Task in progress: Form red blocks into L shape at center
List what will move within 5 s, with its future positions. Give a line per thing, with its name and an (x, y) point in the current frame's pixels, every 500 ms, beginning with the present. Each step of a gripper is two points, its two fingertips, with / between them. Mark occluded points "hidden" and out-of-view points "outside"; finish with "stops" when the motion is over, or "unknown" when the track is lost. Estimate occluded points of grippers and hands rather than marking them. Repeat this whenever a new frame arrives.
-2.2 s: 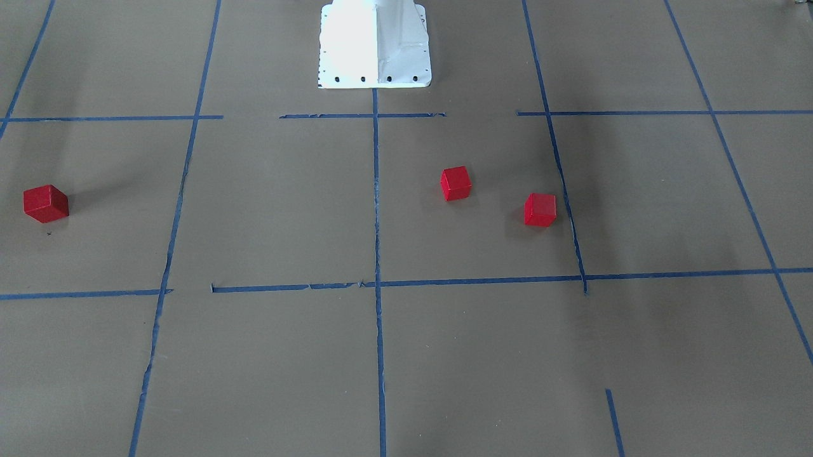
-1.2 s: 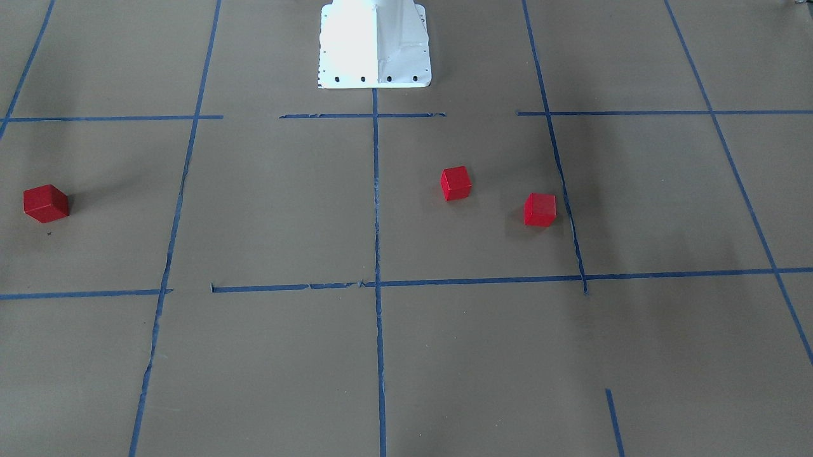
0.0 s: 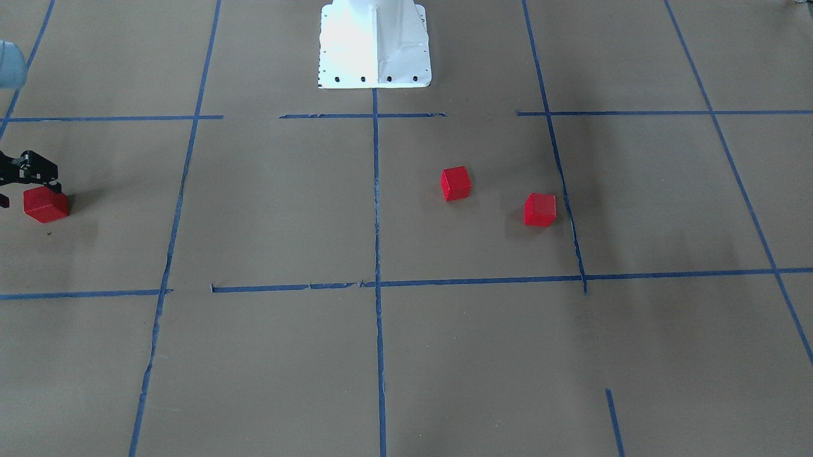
red block: (46, 203) (48, 202) (50, 201) (52, 201) (134, 190) (233, 187) (340, 188) (354, 188) (365, 188) (376, 188) (376, 188)
robot's right gripper: (63, 191)/(16, 204) (69, 194)/(23, 205) (72, 199)/(39, 207) (79, 195)/(51, 203) (137, 184)/(106, 191) (273, 181)/(244, 184) (358, 184)/(331, 185) (390, 189)/(364, 190) (393, 186)/(368, 186) (392, 186)/(366, 186) (402, 182)/(361, 183)

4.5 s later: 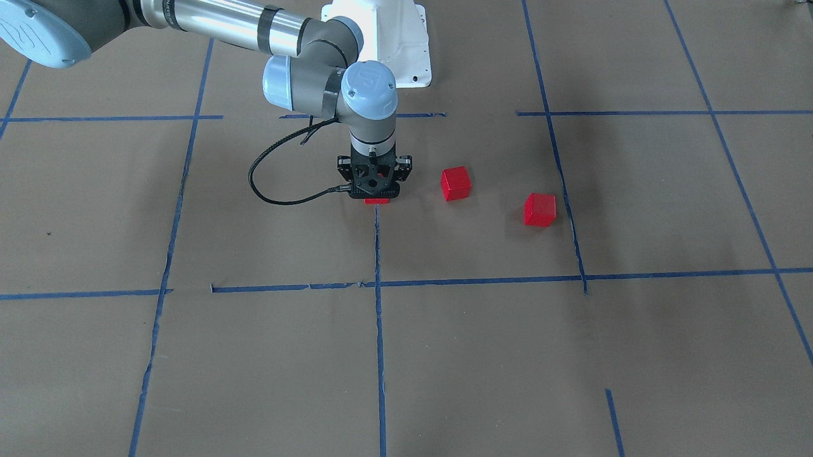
robot's left gripper: outside outside outside outside outside outside (780, 189)/(729, 174) (640, 187)/(594, 177) (530, 174)/(489, 180) (482, 167)/(443, 175) (479, 174)/(440, 184)
robot's right gripper: (392, 185)/(366, 186) (402, 182)/(361, 183) (385, 194)/(337, 195) (264, 230)/(209, 236) (76, 240)/(14, 256) outside outside outside stops

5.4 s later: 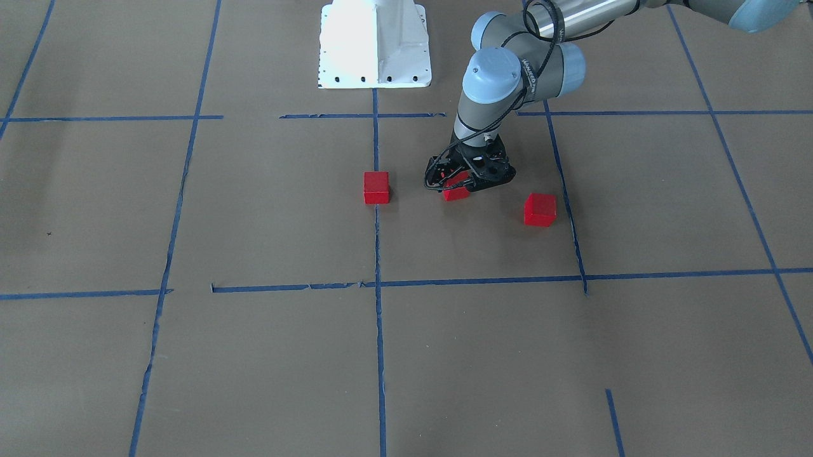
red block: (456, 183) (454, 188) (452, 193) (426, 209) (396, 225) (385, 226) (384, 222) (382, 218) (380, 215) stops
robot's left gripper: (477, 180)/(439, 189) (469, 185)/(444, 191) (466, 192)/(443, 196) (436, 214)/(412, 217) (405, 230)/(379, 233) (397, 229)/(371, 231) (394, 225)/(369, 227) (392, 220)/(367, 222) (391, 219)/(366, 220) stops

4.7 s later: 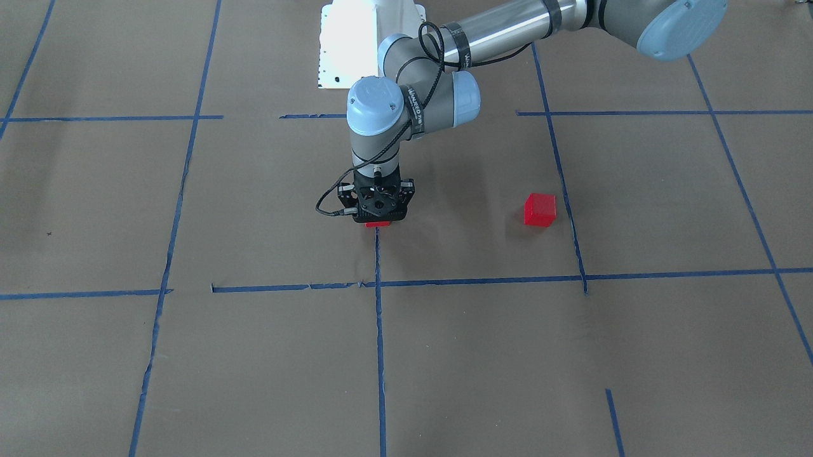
robot's left gripper: (389, 215)/(364, 216) (388, 214)/(364, 216) (389, 215)/(365, 216) (389, 214)/(365, 216) (389, 214)/(365, 216) (391, 214)/(363, 216) (403, 206)/(358, 209) (478, 204)/(429, 201) (559, 213)/(512, 207) (570, 217)/(525, 210) (564, 215)/(521, 210)

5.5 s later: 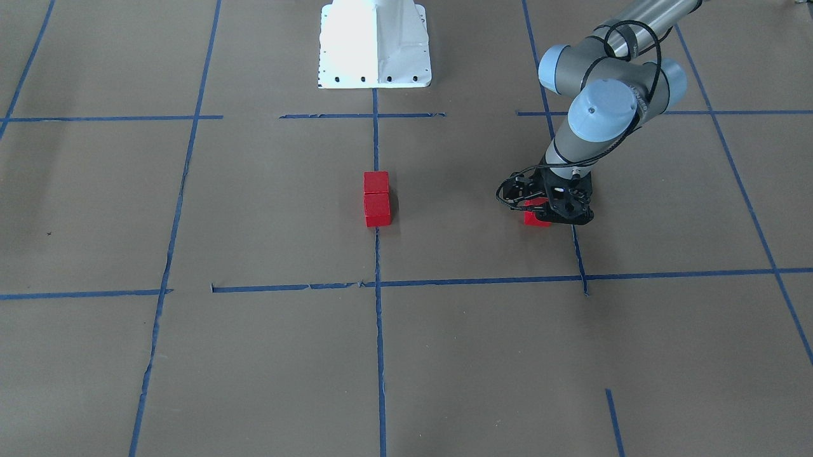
red block: (540, 209) (539, 209) (538, 209) (524, 206) (504, 202) (484, 197) (457, 199) (430, 201) (403, 203) stops
robot's left gripper: (556, 211)/(514, 207) (554, 214)/(514, 210) (552, 215)/(518, 213) (546, 216)/(521, 214) (526, 214)/(501, 216) (491, 196)/(473, 212) (444, 186)/(442, 208) (416, 196)/(417, 218) (403, 197)/(405, 219) stops

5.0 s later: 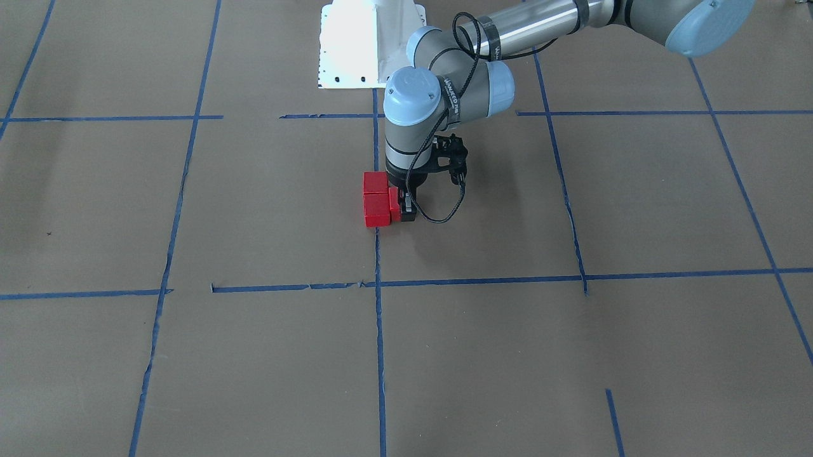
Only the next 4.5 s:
robot's left gripper: (403, 198)/(405, 220) (402, 200)/(404, 222) (403, 201)/(404, 223) (403, 202)/(404, 223) (403, 198)/(404, 226) (407, 181)/(405, 218) (441, 147)/(422, 182) (524, 154)/(486, 173) (646, 182)/(597, 187) (788, 173)/(735, 170)

